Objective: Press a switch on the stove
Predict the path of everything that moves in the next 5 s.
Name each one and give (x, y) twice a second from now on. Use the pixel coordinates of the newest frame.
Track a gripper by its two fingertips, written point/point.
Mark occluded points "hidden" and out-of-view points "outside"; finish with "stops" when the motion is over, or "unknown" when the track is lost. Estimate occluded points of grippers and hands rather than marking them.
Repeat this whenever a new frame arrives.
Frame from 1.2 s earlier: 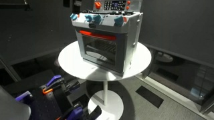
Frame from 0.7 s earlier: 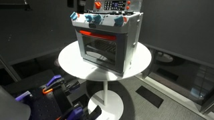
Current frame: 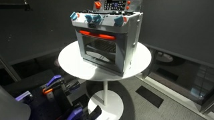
black robot gripper: outside outside (123, 2)/(132, 3) (126, 3)/(136, 3) (127, 4)/(138, 2) (128, 4)/(140, 2) (128, 3)/(140, 1) (127, 2)/(139, 1) outside outside outside

